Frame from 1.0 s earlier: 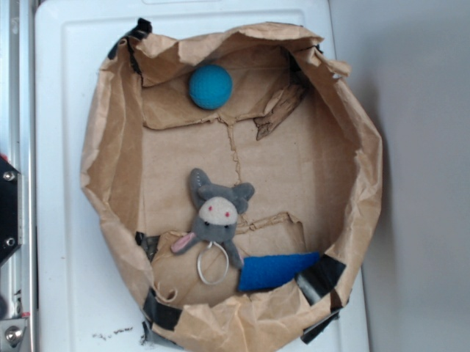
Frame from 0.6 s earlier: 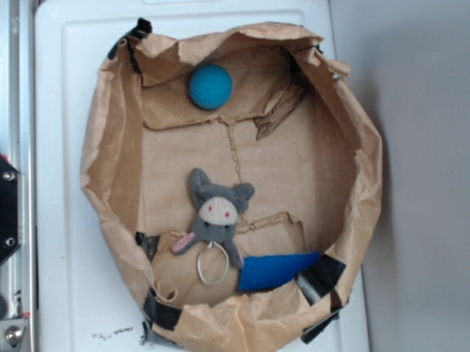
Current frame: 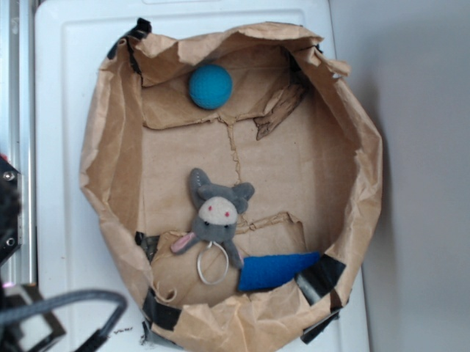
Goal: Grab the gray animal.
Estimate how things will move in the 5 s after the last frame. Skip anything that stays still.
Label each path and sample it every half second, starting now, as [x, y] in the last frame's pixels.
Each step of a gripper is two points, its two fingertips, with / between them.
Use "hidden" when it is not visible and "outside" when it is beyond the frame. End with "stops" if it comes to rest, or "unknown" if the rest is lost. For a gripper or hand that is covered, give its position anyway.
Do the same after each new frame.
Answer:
black robot gripper: outside [107, 331]/[30, 279] [184, 315]/[107, 260] [184, 288]/[120, 231] [177, 268]/[123, 211] [165, 260]/[111, 209] [164, 260]/[111, 209] [200, 266]/[138, 213] [264, 268]/[202, 213] [317, 244]/[275, 184] [283, 219]/[250, 161]

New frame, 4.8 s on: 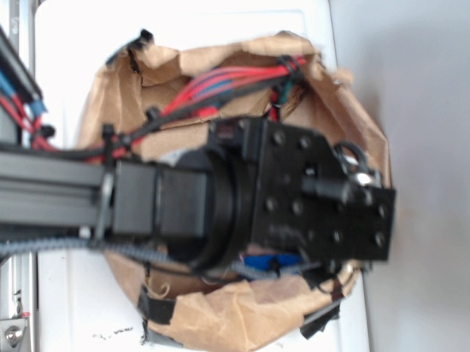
black robot gripper: [308, 238]/[275, 176] [256, 199]/[219, 146] [244, 195]/[195, 152] [238, 191]/[179, 155] [263, 192]/[204, 157] [273, 184]/[215, 149] [254, 190]/[191, 153] [243, 209]/[181, 171] [240, 226]/[181, 188] [237, 226]/[181, 190] [231, 226]/[193, 201]

